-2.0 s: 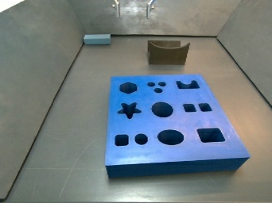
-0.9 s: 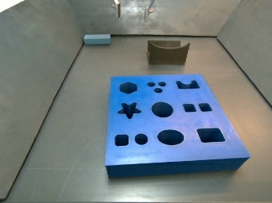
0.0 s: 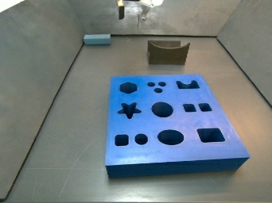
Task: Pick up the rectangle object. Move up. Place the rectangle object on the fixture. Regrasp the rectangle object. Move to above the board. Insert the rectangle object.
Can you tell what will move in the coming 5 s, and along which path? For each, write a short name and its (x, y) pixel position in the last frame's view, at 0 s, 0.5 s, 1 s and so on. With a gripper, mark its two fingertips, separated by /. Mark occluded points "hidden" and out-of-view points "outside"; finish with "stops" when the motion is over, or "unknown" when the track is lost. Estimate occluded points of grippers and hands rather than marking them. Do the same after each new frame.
gripper: (141, 28)/(123, 21) (137, 31)/(125, 22) (133, 34)/(128, 24) (131, 34)/(129, 25) (122, 27)/(121, 19) (119, 25)/(118, 18) (111, 25)/(111, 18) (107, 36)/(107, 27) (101, 42)/(101, 33) (99, 44)/(100, 35) (101, 46)/(101, 36)

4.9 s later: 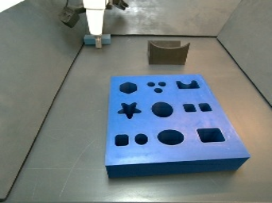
light blue rectangular block: (97, 39) (97, 39) (97, 39) (98, 39) (98, 39) (98, 39) (97, 37) (97, 30) (97, 25) (96, 19) (95, 12)
gripper: (100, 47)/(100, 37) (102, 46)/(102, 36) (100, 47)/(104, 37) (97, 45)/(100, 39) (99, 44)/(100, 39) (99, 44)/(101, 39) (98, 42)/(99, 37) (97, 35)/(99, 31) (97, 30)/(99, 26) (97, 24)/(98, 21) (96, 17)/(97, 14)

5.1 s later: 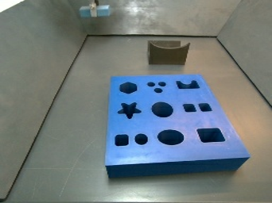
light blue rectangular block: (95, 11) (93, 1) hidden hidden hidden hidden (124, 0) (136, 0) (147, 0) (153, 0) (160, 0)
gripper: (95, 15)/(97, 12) (93, 5)/(95, 2) outside outside outside outside outside outside/(134, 1) (154, 1)/(142, 2) (161, 2)/(148, 2) (168, 2)/(155, 2)

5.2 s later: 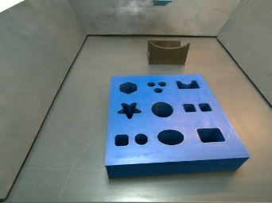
light blue rectangular block: (163, 0) (166, 14) (167, 33) (168, 40) (168, 44) stops
gripper: (170, 2)/(158, 2) (171, 20)/(160, 20) (172, 39)/(161, 39) (174, 45)/(163, 45) (183, 37)/(158, 36) (187, 18)/(160, 18) (192, 6)/(163, 4) (196, 2)/outside (195, 2)/outside (194, 3)/outside (193, 2)/outside

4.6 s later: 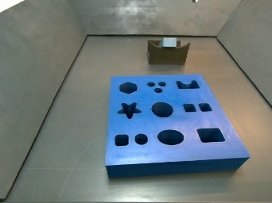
gripper: (194, 3)/outside (193, 2)/outside (192, 1)/outside outside outside outside outside (185, 8)/(157, 6) (181, 27)/(155, 26) (179, 42)/(155, 42) (172, 48)/(161, 48)

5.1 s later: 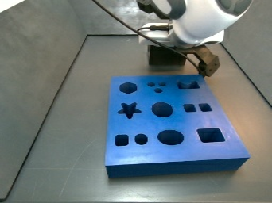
light blue rectangular block: hidden (179, 25) (186, 10) hidden hidden hidden hidden (136, 20) (133, 24) (135, 27) (142, 30)
gripper: (173, 48)/(162, 48) (182, 33)/(170, 33) (193, 13)/(179, 12) outside outside outside outside (145, 23)/(124, 20) (144, 26)/(123, 24) (145, 27)/(123, 25) (146, 29)/(124, 27)

